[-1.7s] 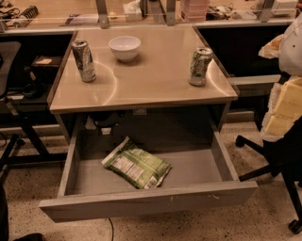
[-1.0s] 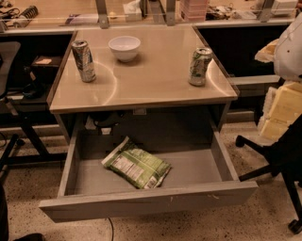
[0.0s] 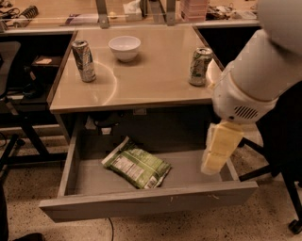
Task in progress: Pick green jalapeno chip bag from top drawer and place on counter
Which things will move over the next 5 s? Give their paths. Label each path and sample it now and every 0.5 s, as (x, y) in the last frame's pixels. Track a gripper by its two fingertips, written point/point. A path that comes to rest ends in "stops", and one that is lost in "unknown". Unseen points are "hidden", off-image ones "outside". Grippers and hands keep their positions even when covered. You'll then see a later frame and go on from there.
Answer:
robot gripper: (208, 172)/(209, 88) (191, 177)/(194, 99) (170, 178)/(177, 106) (148, 177)/(160, 112) (137, 179)/(151, 118) (128, 179)/(143, 123) (116, 174)/(134, 125) (110, 176)/(129, 131) (111, 183)/(129, 140) (109, 182)/(127, 141) (110, 183)/(127, 144)

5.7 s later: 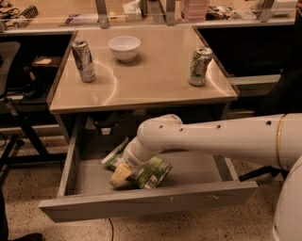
green jalapeno chip bag: (137, 164) (138, 167) (138, 165) (139, 160) (139, 154) (145, 142) (149, 126) (150, 108) (146, 91) (144, 82) (144, 78)
robot gripper: (113, 185)/(128, 149) (116, 177)/(125, 161) (118, 171)/(125, 161) (119, 164)/(126, 155) (120, 157)/(126, 148) (126, 145)/(132, 135) (129, 129)/(135, 119) (130, 111)/(135, 101) (126, 93)/(132, 84) (126, 84)/(132, 75) (127, 79)/(133, 71)

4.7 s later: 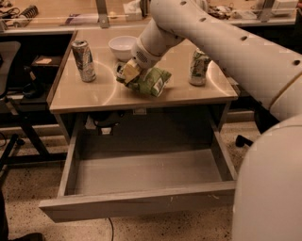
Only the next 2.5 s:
robot gripper: (126, 80)/(132, 72) (127, 79)/(133, 70) (128, 77)/(134, 68) (128, 77)/(134, 68) (123, 81)/(134, 61) (119, 84)/(134, 55)

